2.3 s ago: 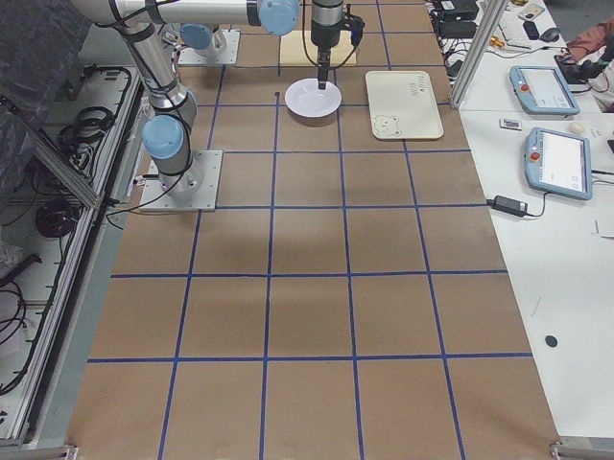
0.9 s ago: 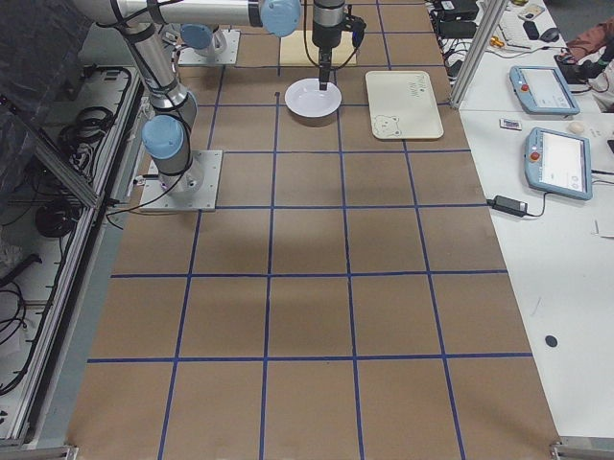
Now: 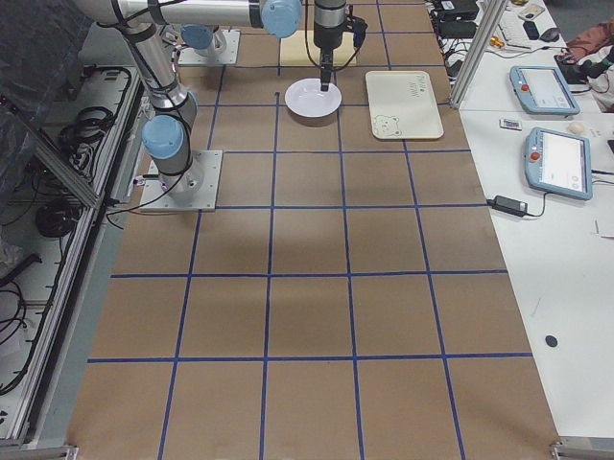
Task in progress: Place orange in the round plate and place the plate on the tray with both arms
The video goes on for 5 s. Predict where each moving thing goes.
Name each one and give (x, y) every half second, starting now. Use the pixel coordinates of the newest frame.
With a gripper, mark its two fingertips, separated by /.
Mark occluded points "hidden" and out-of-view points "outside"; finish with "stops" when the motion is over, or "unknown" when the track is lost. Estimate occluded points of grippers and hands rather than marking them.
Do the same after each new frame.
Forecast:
orange: hidden hidden hidden hidden hidden (322, 60) (320, 68) (316, 81) (312, 95) stops
robot's left gripper: outside (334, 9)/(334, 22) (329, 26)/(328, 38) (323, 32)/(323, 41) (329, 33)/(331, 40) (327, 49)/(331, 57) (315, 75)/(316, 84) (310, 90)/(310, 99) (319, 81)/(319, 93) (338, 33)/(340, 44) outside/(334, 7)
robot's right gripper: (326, 72)/(325, 91) (325, 73)/(324, 91) (326, 73)/(325, 92) (324, 73)/(323, 92) (324, 73)/(323, 92) (325, 73)/(323, 92) (326, 73)/(324, 92) (326, 73)/(325, 92) (326, 74)/(325, 93) (329, 82)/(328, 102) (342, 85)/(341, 107)

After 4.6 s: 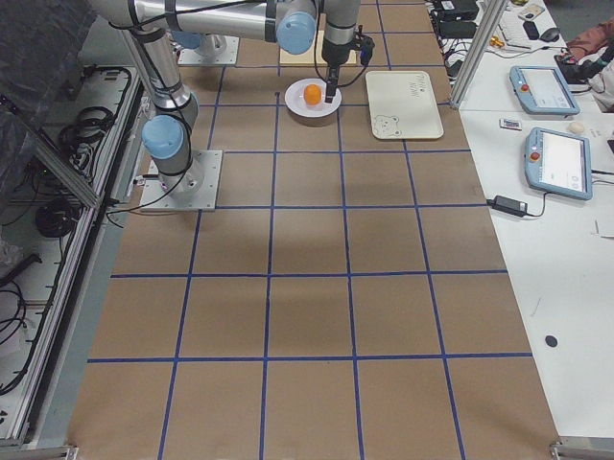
white round plate: (313, 98) (313, 98) (313, 98) (313, 98) (313, 98) (313, 98) (313, 98) (313, 97) (314, 96) (315, 95) (327, 89)
robot's left gripper: (338, 25)/(341, 36) outside/(334, 6) outside/(332, 4) outside/(328, 3) outside outside outside stops
robot's right gripper: (330, 83)/(329, 103) (343, 85)/(342, 108) (344, 97)/(342, 121) (341, 101)/(339, 125) (335, 102)/(335, 125) (328, 103)/(329, 124) (323, 101)/(326, 121) (322, 101)/(325, 119) (324, 109)/(325, 113) (329, 108)/(330, 110) (338, 103)/(339, 104)

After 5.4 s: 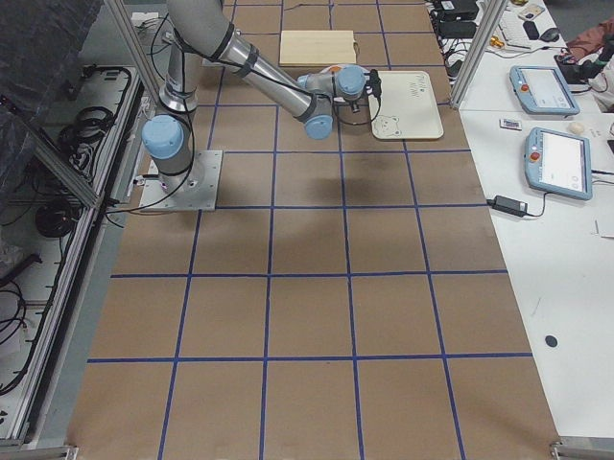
orange: (335, 76) (362, 74) (382, 73) hidden hidden hidden hidden hidden (392, 90) stops
white round plate: (339, 83) (367, 81) (388, 82) (393, 91) (397, 100) stops
robot's right gripper: (351, 98)/(351, 99) (378, 97)/(378, 99) (396, 100)/(396, 102) (402, 108)/(402, 110) (404, 114)/(404, 116) (404, 115)/(404, 116) (403, 111)/(403, 118) (406, 92)/(407, 115) (375, 84)/(375, 106) (347, 75)/(345, 95) (344, 73)/(343, 93)

